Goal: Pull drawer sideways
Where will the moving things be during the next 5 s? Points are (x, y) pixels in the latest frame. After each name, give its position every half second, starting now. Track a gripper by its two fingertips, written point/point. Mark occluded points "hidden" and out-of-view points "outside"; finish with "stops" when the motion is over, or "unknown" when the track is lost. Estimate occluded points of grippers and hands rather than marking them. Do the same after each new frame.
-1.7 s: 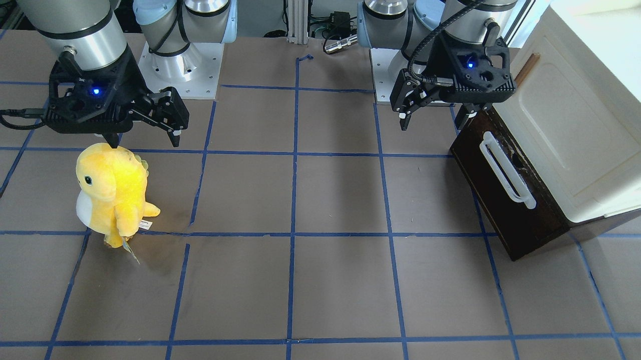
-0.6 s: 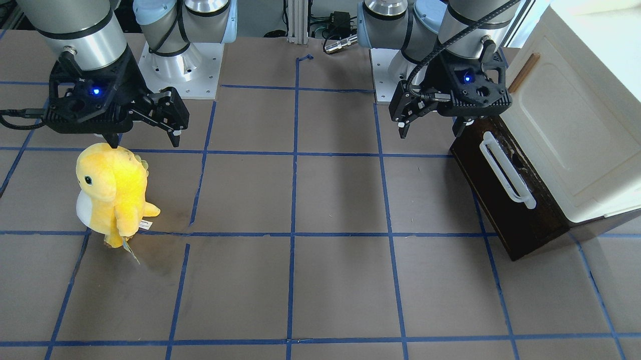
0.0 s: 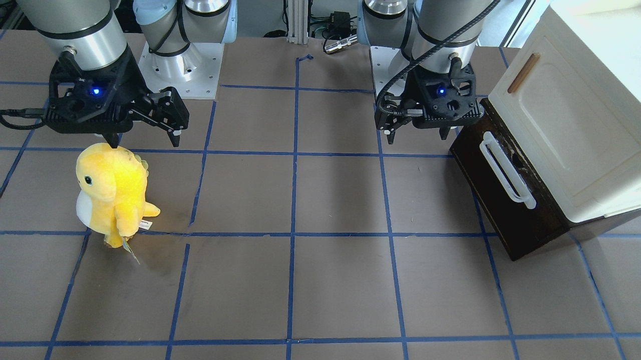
robot's left gripper: (440, 137)/(392, 141) (431, 150)/(388, 161) (457, 164)/(416, 179) (471, 167)/(433, 181) (488, 165)/(451, 179) (502, 171)/(465, 184) (505, 175)/(471, 186) (511, 173)/(478, 183) (512, 172)/(481, 182) (516, 168)/(485, 178) (517, 169)/(488, 178)

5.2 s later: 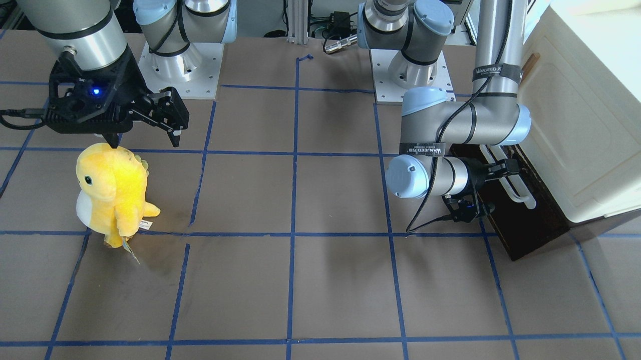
dark brown drawer with white handle: (541, 170) (541, 170) (541, 170) (541, 170) (541, 170) (541, 170) (541, 170) (541, 171) (541, 172) (535, 174) (528, 175)
robot's left gripper: (515, 170)/(488, 178) (514, 170)/(491, 178) (513, 170)/(492, 177) (511, 171)/(494, 177) (510, 171)/(495, 176) (509, 172)/(497, 176) (507, 172)/(499, 175) (507, 174)/(499, 177) (508, 177)/(499, 179) (503, 177)/(495, 180) (494, 179)/(486, 181)

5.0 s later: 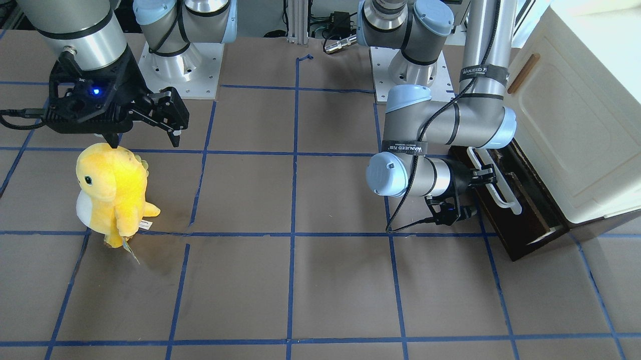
dark brown drawer with white handle: (529, 175) (521, 176) (512, 177) (504, 178) stops
robot's left gripper: (495, 179)/(486, 181) (484, 181)/(476, 183) (473, 182)/(465, 184) (467, 182)/(459, 184) (465, 181)/(457, 184) (474, 179)/(447, 186) (464, 178)/(426, 188) (440, 162)/(395, 168) (437, 129)/(389, 131) (447, 125)/(399, 127) (449, 125)/(401, 128)

